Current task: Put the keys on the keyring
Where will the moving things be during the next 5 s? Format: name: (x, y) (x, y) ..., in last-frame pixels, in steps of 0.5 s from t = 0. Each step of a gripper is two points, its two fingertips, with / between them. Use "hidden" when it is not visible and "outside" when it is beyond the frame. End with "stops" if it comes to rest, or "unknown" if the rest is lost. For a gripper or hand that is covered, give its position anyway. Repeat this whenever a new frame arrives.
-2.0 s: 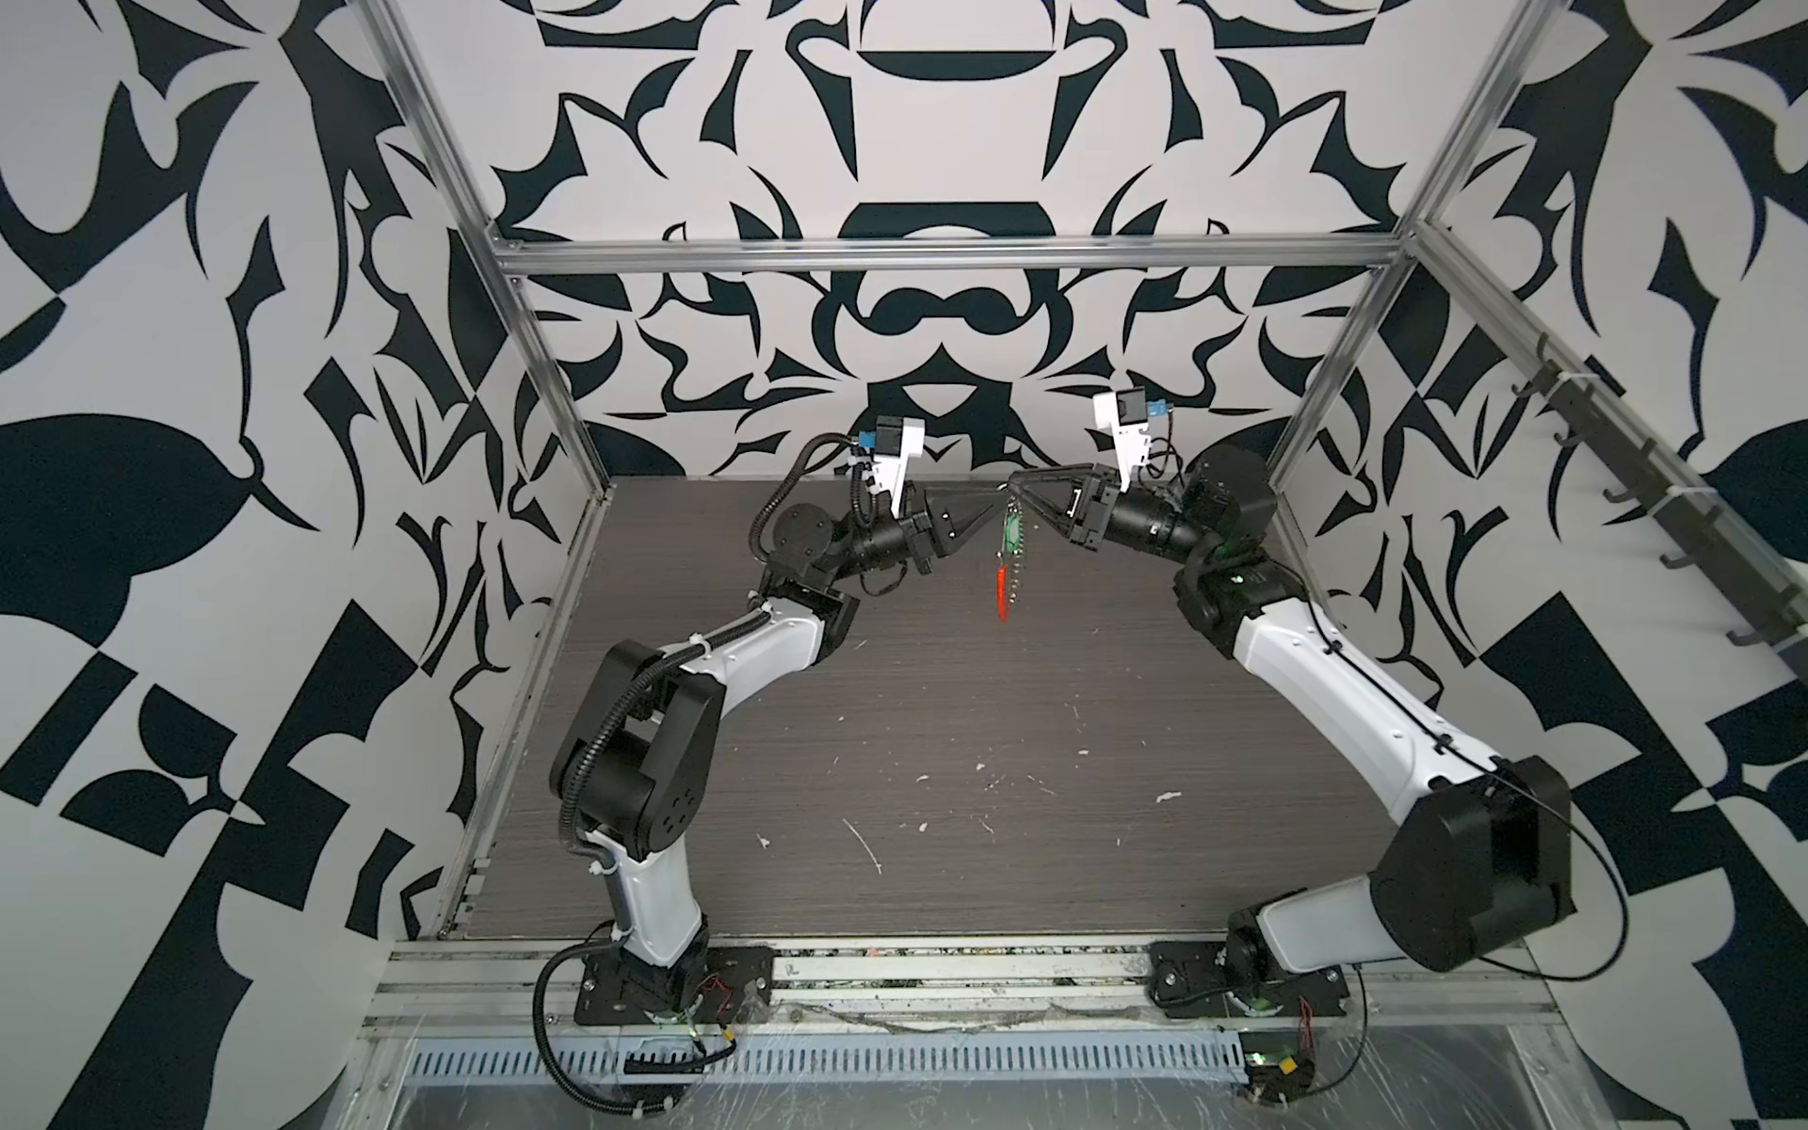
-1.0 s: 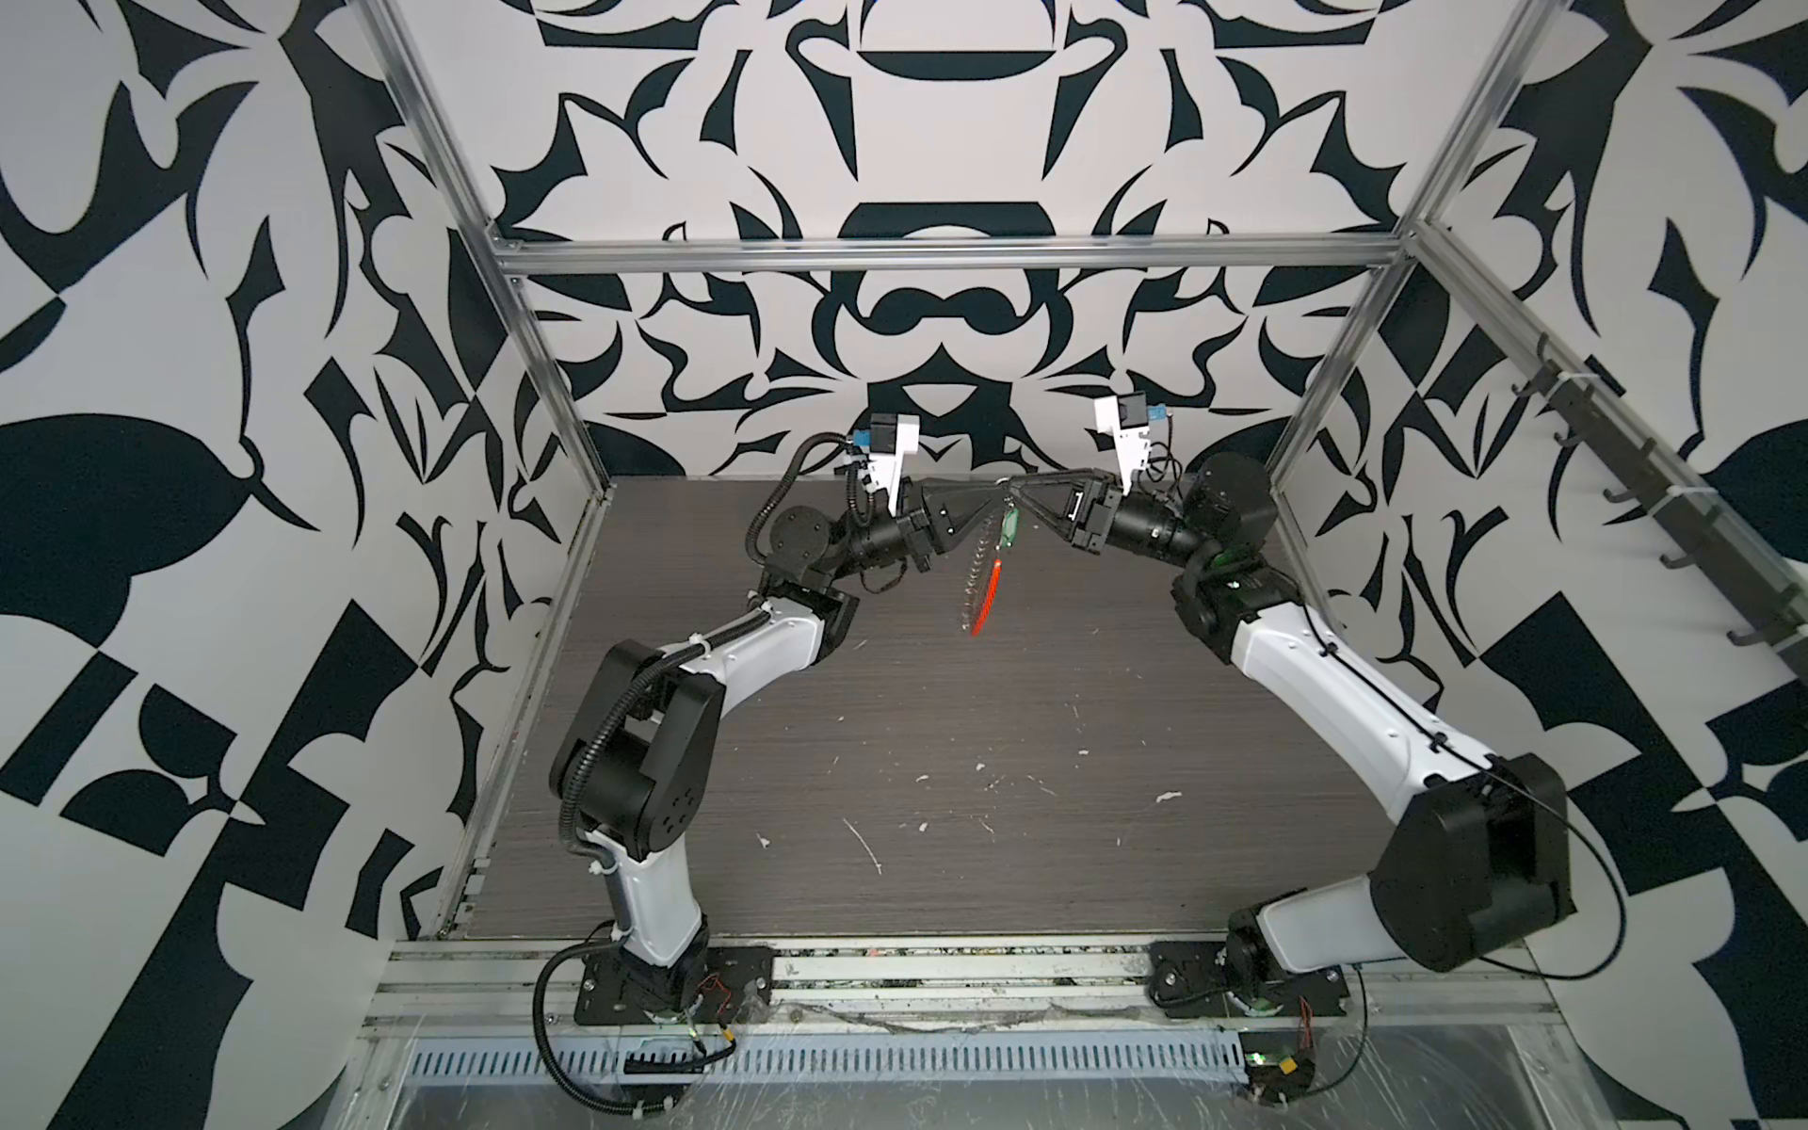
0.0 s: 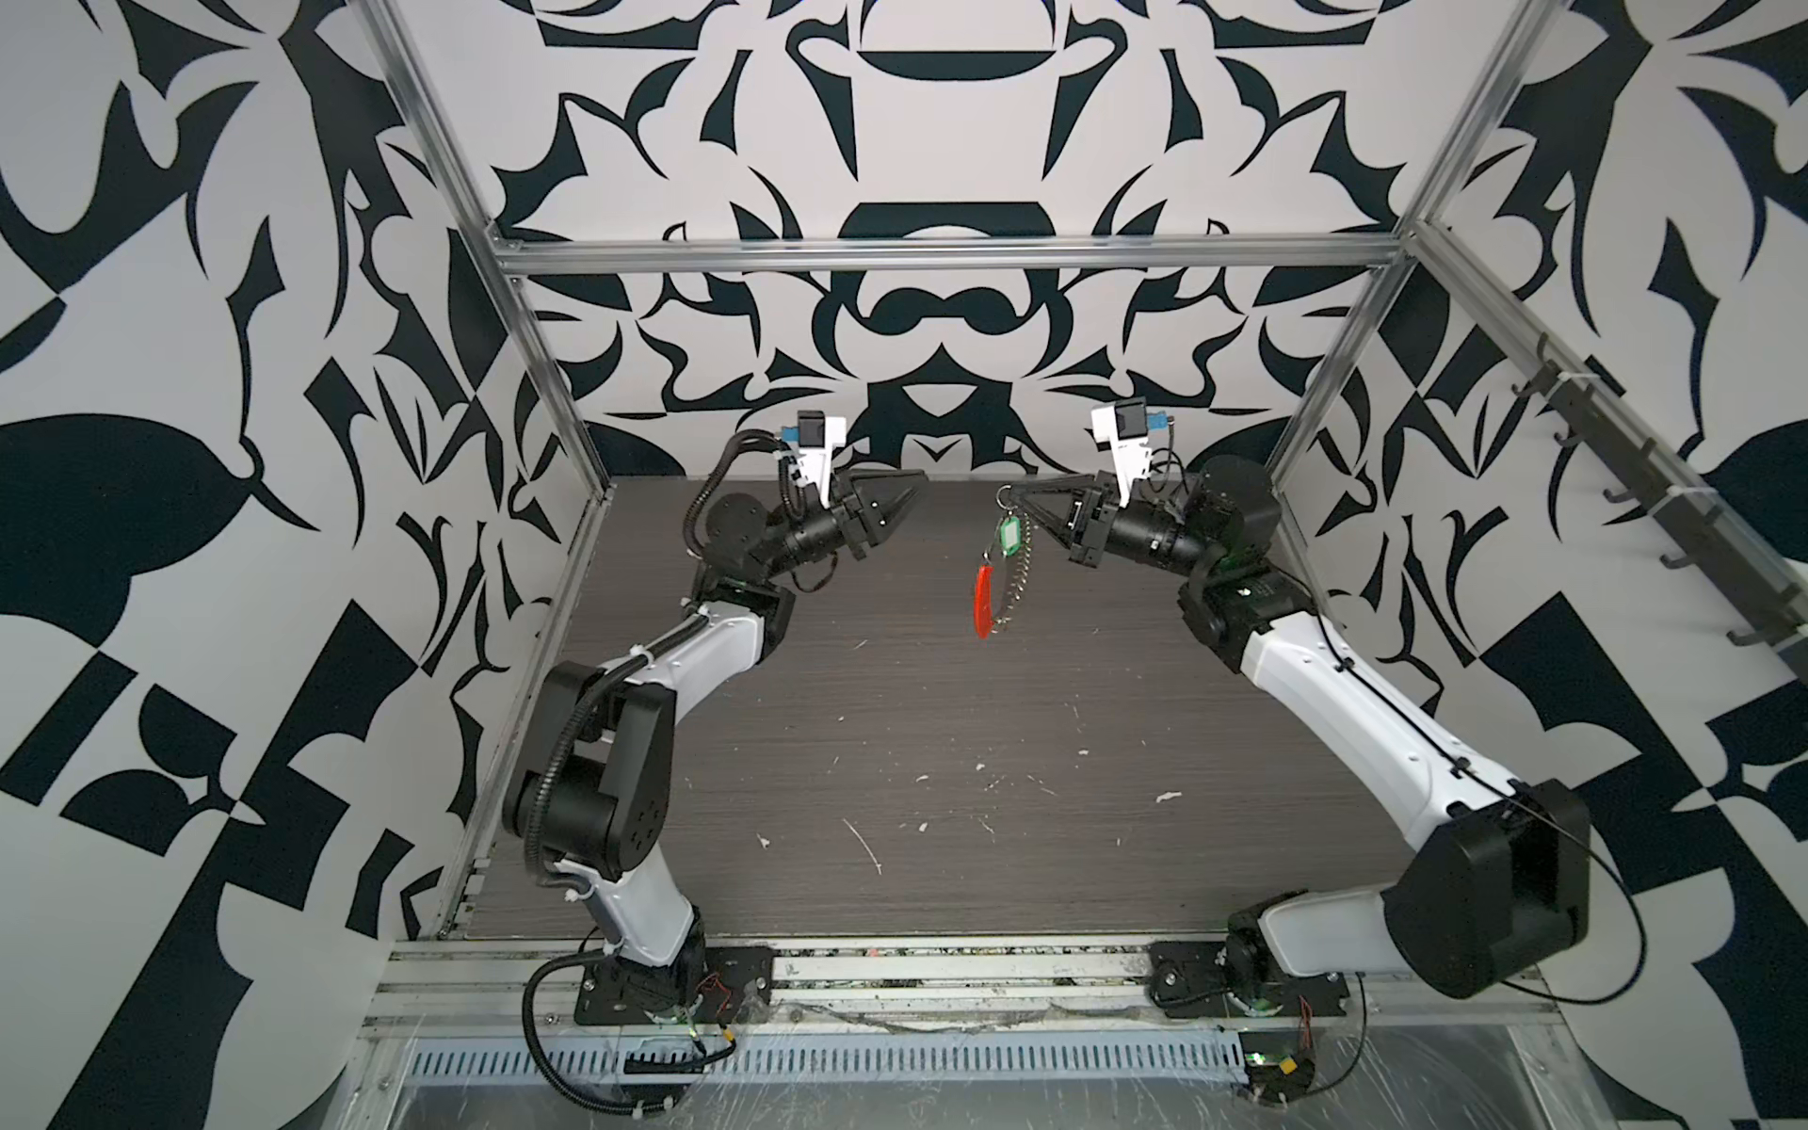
metal keyring with red handle: (1003, 568) (989, 577) (982, 577) (979, 571) (987, 570) (984, 560) (971, 547) (967, 543) (978, 553) (989, 563) (996, 564)
robot's left gripper: (928, 477)/(932, 483) (978, 488)/(979, 499) (987, 494)/(988, 502) (994, 500)/(994, 502) (993, 498)/(993, 498) (986, 482)/(986, 482) stops
robot's right gripper: (1012, 490)/(1012, 490) (1000, 501)/(1000, 501) (996, 502)/(996, 502) (996, 500)/(996, 500) (1009, 498)/(1015, 491) (1008, 517)/(1015, 508) (980, 513)/(985, 504) (975, 516)/(976, 512) (1002, 519)/(1002, 518) (1015, 511)/(1015, 511) (1017, 502)/(1017, 501)

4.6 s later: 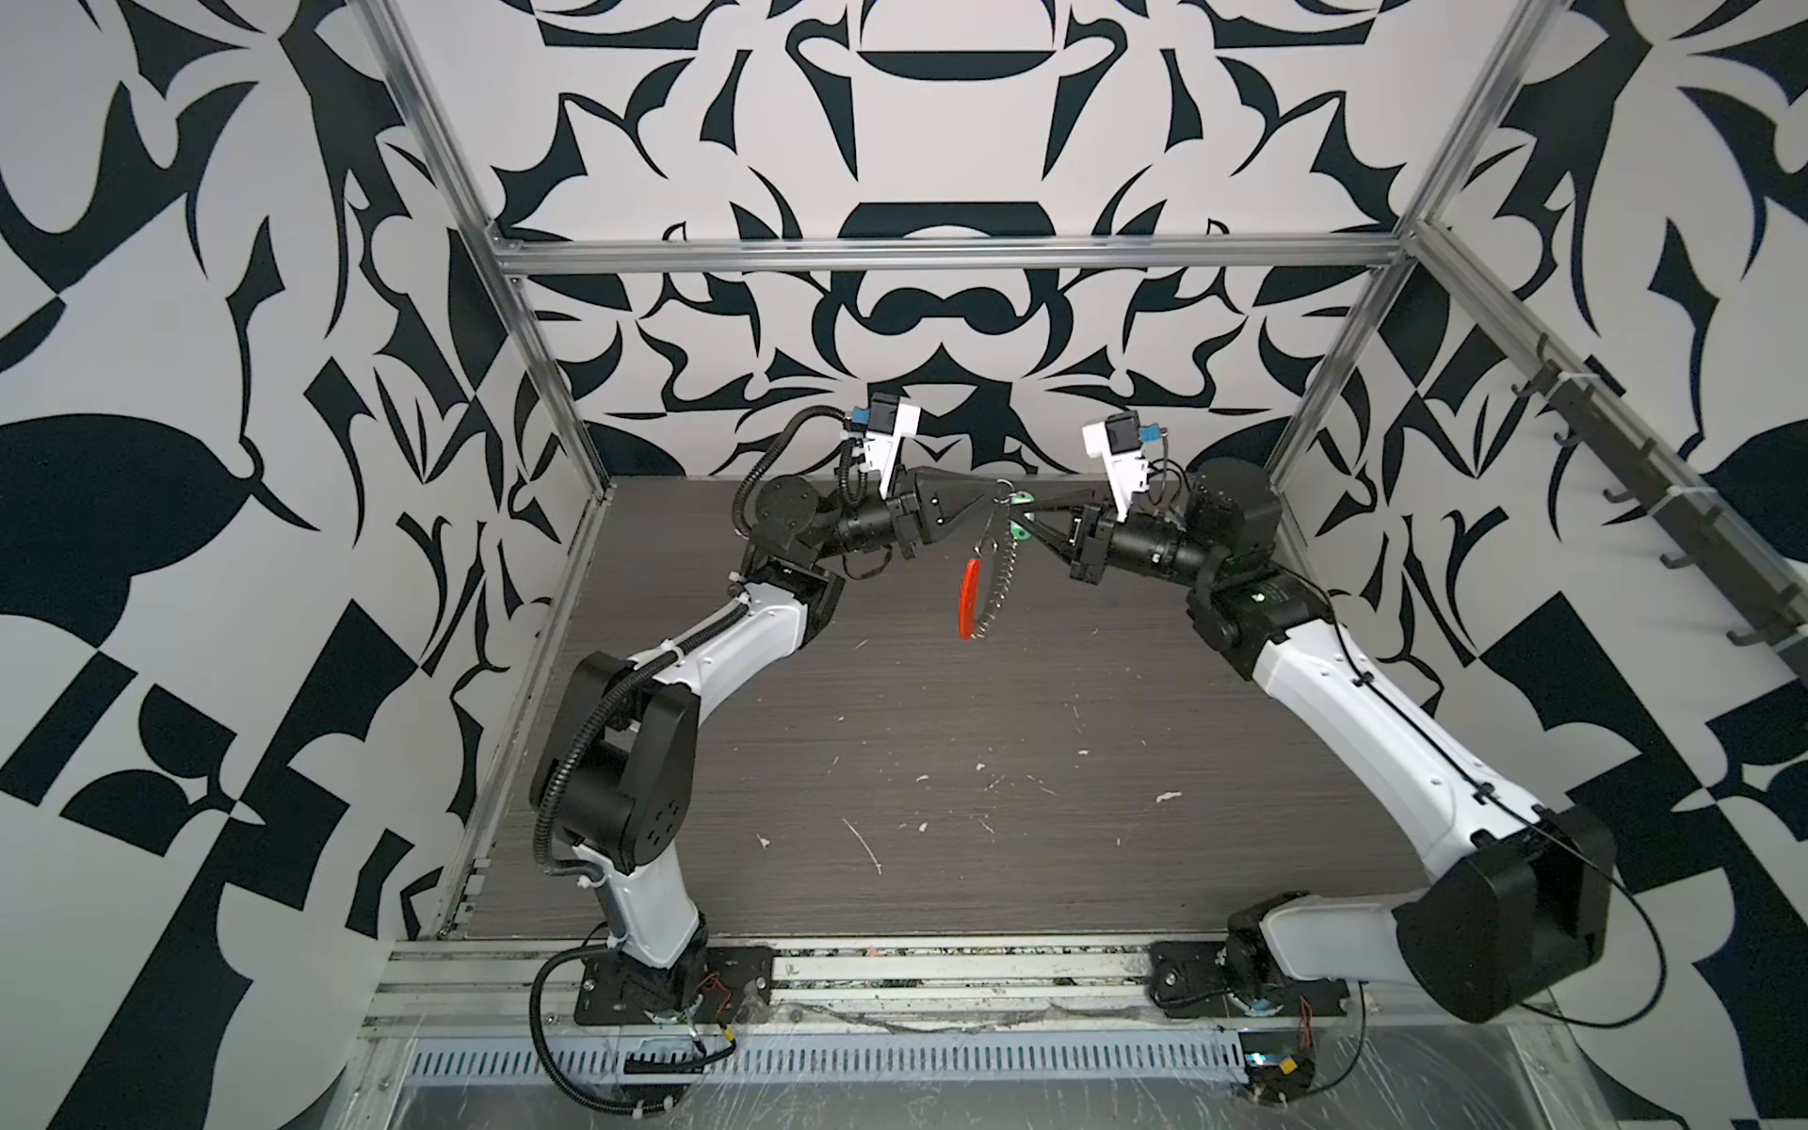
metal keyring with red handle: (989, 568) (998, 563) (1008, 558) (1000, 571) (989, 557) (1000, 559) (997, 605) (989, 600) (999, 584) (1018, 582) (1028, 599)
key with green tag: (1020, 517) (1022, 510) (1025, 503) (1034, 500) (1023, 528) (1037, 525) (1020, 548) (1011, 559) (1038, 567) (1074, 593) (1087, 628)
robot's left gripper: (993, 485)/(993, 485) (994, 483)/(994, 483) (1003, 488)/(1003, 488) (1005, 488)/(1005, 488) (1005, 486)/(1005, 486) (1006, 490)/(1006, 490) (987, 511)/(993, 519) (933, 544)/(950, 550) (903, 574)/(924, 581) (897, 595)/(917, 602) (870, 610)/(894, 618)
robot's right gripper: (1015, 508)/(1015, 507) (1017, 501)/(1018, 501) (1017, 491)/(1017, 491) (1023, 494)/(1023, 494) (1013, 523)/(1014, 523) (1028, 519)/(1028, 519) (1014, 539)/(1014, 539) (1007, 566)/(1007, 566) (990, 532)/(991, 532) (1069, 594)/(1070, 594) (1088, 615)/(1108, 620)

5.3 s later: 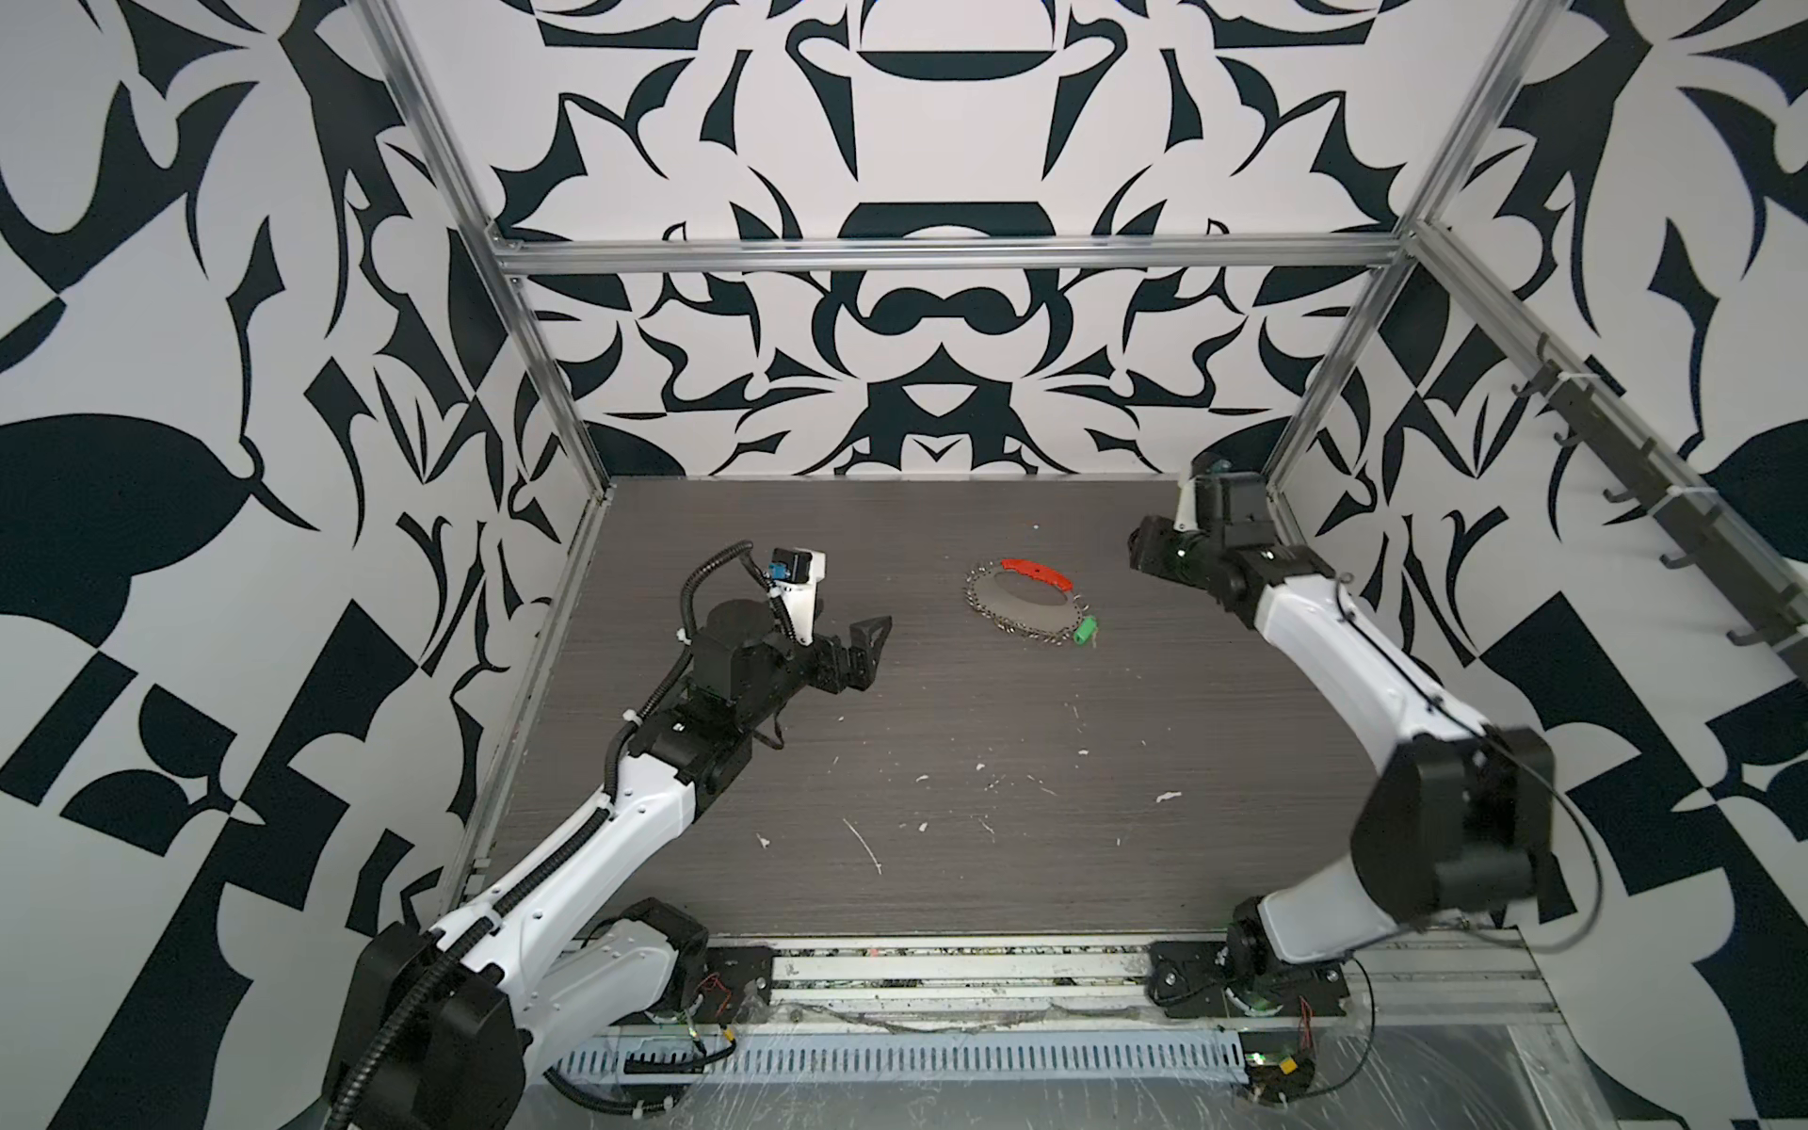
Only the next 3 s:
robot's left gripper: (824, 603)/(888, 620) (751, 677)/(822, 679) (757, 685)/(827, 685) (766, 688)/(835, 687) (773, 677)/(843, 678) (721, 625)/(795, 620) (669, 639)/(742, 636)
robot's right gripper: (1130, 541)/(1164, 551) (1180, 589)/(1216, 601) (1169, 624)/(1211, 627) (1169, 626)/(1215, 631) (1181, 583)/(1235, 591) (1159, 669)/(1216, 673) (1147, 646)/(1218, 651)

